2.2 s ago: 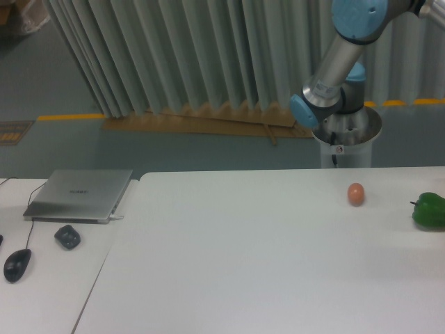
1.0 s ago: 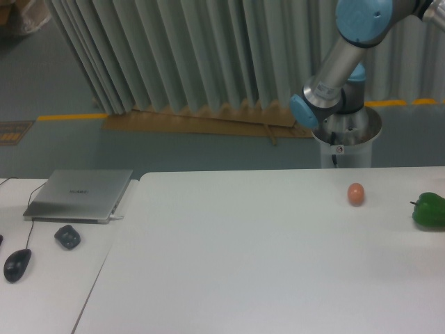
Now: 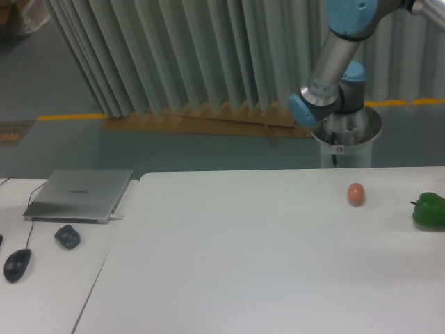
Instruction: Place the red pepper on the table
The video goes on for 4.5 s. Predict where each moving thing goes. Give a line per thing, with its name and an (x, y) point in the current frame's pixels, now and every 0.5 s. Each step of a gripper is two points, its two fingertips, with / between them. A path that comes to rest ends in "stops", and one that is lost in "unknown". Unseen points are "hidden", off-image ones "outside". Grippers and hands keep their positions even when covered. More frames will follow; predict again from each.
red bell pepper: hidden hidden (444, 239) (429, 246) (410, 255) (404, 258) (403, 259) (400, 259) (403, 257) (417, 255)
black two-finger gripper: outside outside (435, 227)/(444, 244) (418, 235)/(436, 252) (396, 245)/(423, 263) (391, 248)/(418, 265) (390, 248)/(417, 266) (390, 247)/(418, 268) (389, 241)/(422, 269) (387, 240)/(422, 268)

